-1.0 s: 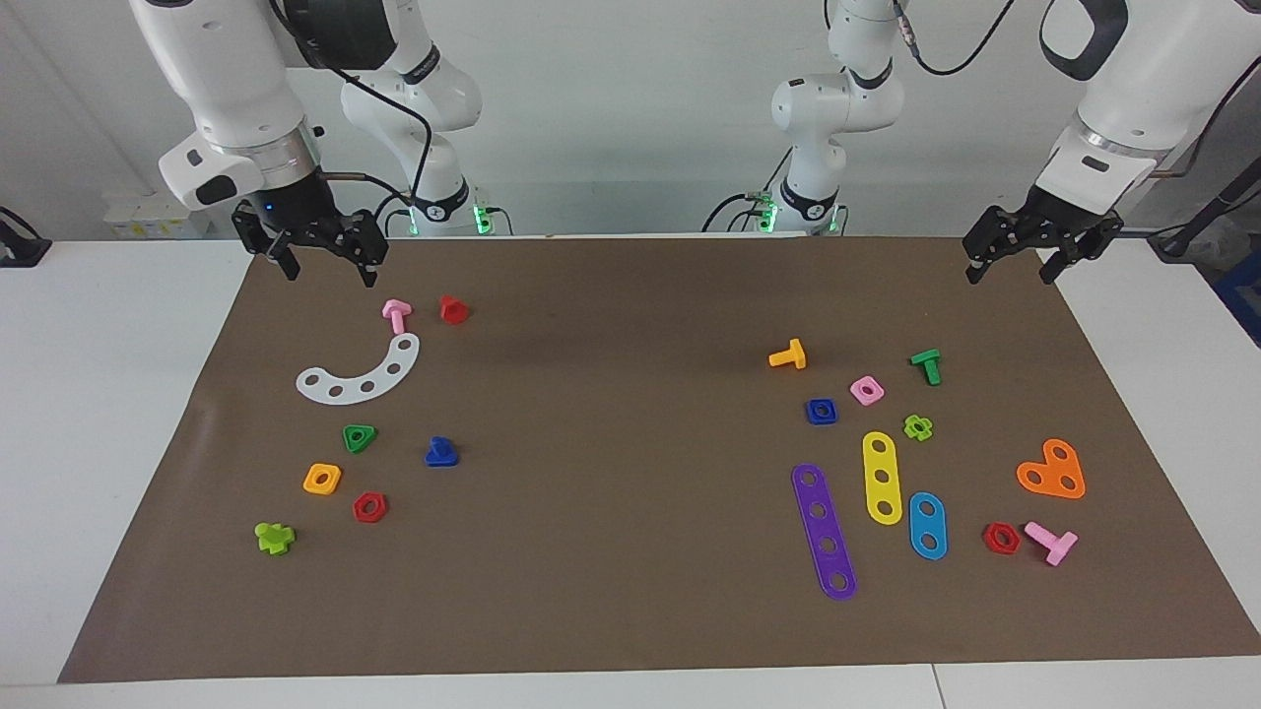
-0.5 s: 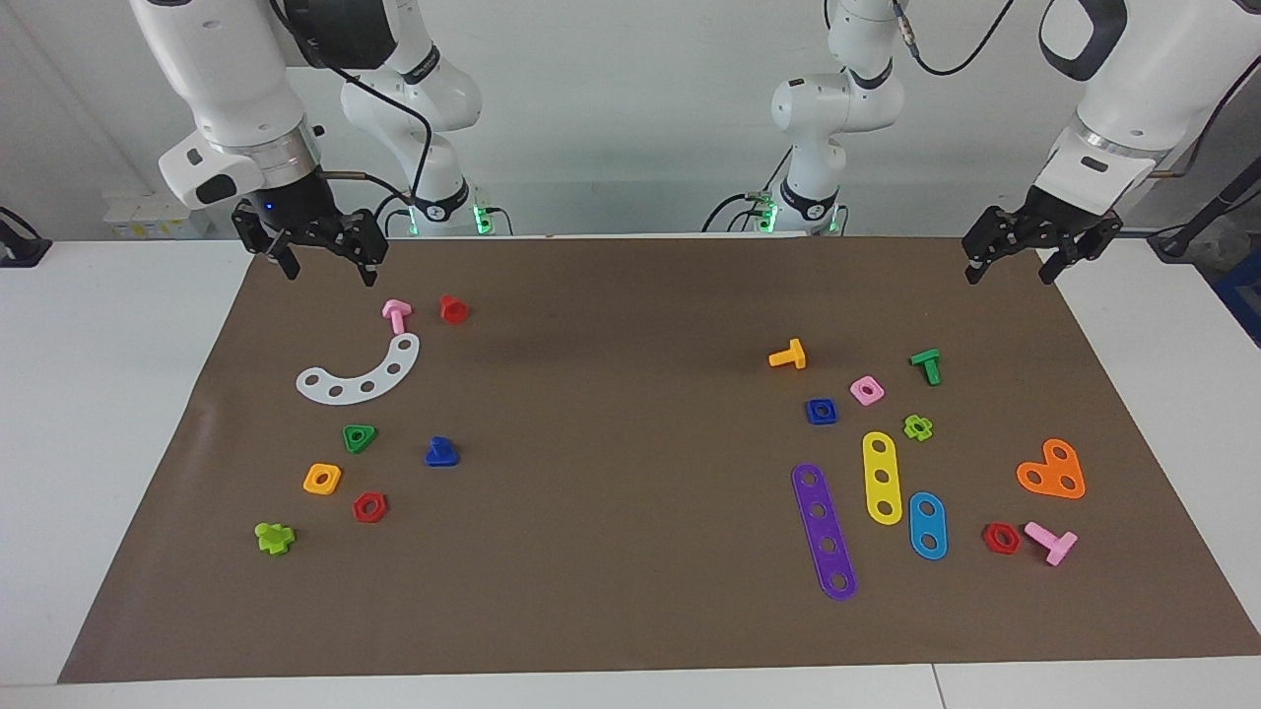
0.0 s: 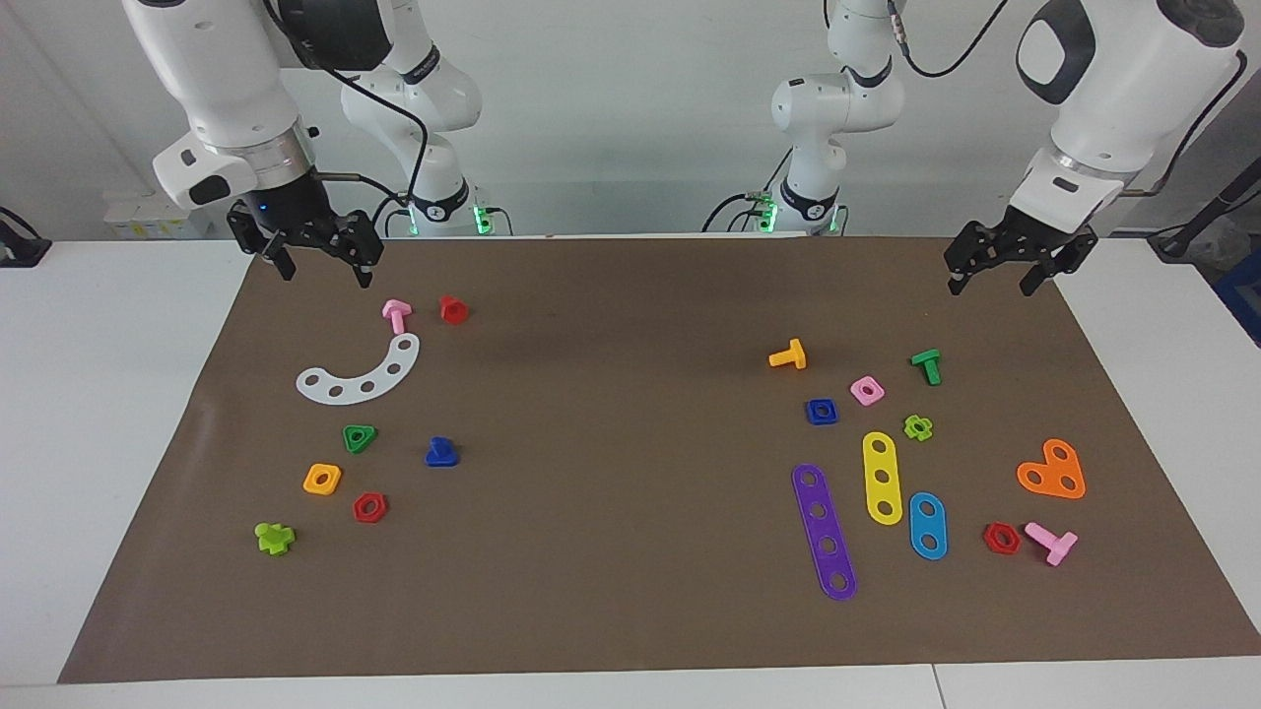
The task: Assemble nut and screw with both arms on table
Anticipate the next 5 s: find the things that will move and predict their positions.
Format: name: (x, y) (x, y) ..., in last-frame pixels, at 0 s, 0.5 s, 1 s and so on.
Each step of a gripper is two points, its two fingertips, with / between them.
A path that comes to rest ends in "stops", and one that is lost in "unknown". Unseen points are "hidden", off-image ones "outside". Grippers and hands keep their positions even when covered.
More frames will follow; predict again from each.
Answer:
blue triangular-head screw: (441, 453) (441, 453) (441, 453) (441, 453) (441, 453) (445, 453) (504, 449) (603, 427) (613, 425) (623, 422) (627, 421)
blue square nut: (822, 412) (822, 412) (822, 412) (818, 413) (822, 411) (826, 399) (786, 390) (735, 390) (696, 394) (656, 398) (636, 400)
robot's left gripper: (957, 290)/(1025, 289) (845, 373)/(892, 370) (808, 407)/(850, 405) (799, 416)/(833, 414) (806, 412)/(832, 410) (813, 399)/(840, 396) (768, 390)/(795, 386) (719, 392)/(746, 387) (713, 399)/(740, 394) (653, 400)/(679, 393) (616, 404)/(641, 396)
robot's right gripper: (291, 274)/(362, 282) (304, 321)/(372, 326) (338, 405)/(401, 409) (394, 446)/(448, 445) (412, 445)/(453, 444) (428, 446)/(440, 446) (497, 439)/(508, 439) (600, 419)/(611, 420) (613, 412)/(634, 414) (530, 396)/(588, 405) (373, 351)/(438, 361)

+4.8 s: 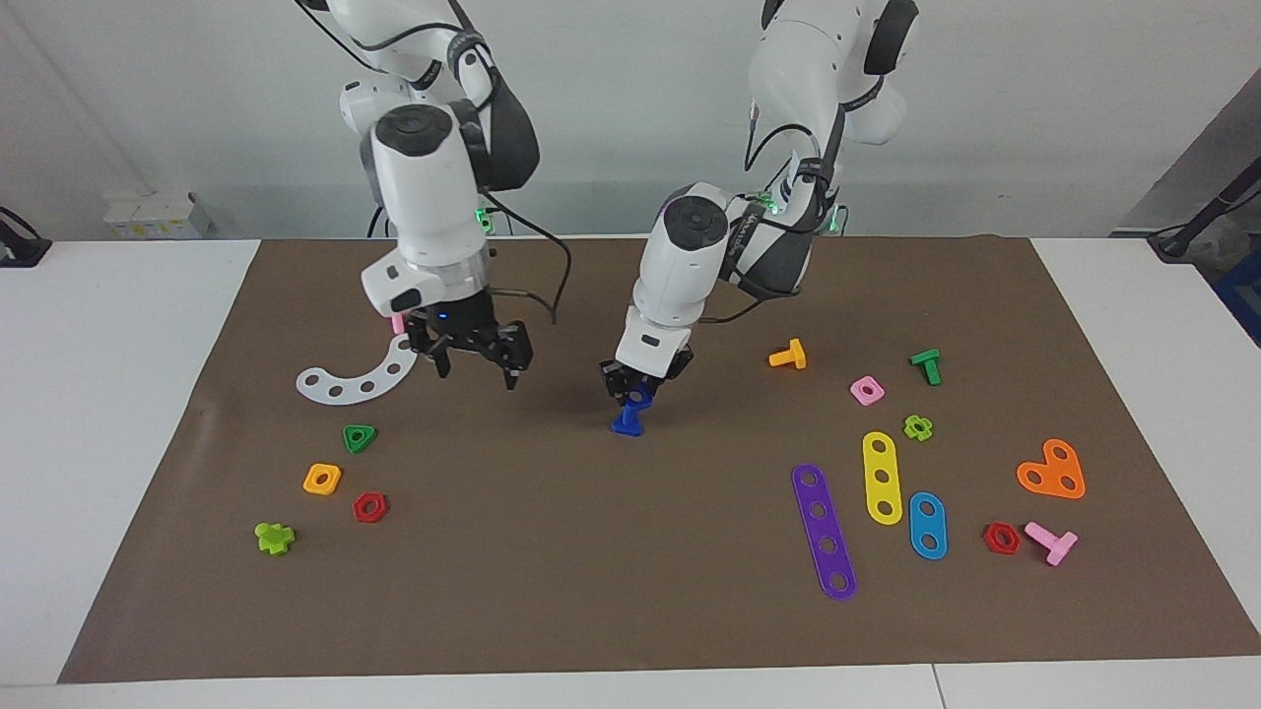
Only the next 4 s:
robot's left gripper: (622, 403)/(647, 395) (617, 406)/(642, 398) (611, 407)/(635, 399) (611, 409)/(634, 401) (607, 413)/(655, 397) (745, 388)/(799, 372) (902, 353)/(961, 351) (979, 303)/(1042, 300) (1003, 256)/(1073, 251)
robot's right gripper: (447, 374)/(508, 384) (324, 329)/(392, 336) (300, 287)/(372, 293) (307, 291)/(378, 297) (306, 291)/(377, 297) (304, 289)/(376, 295) (306, 279)/(377, 285) stops

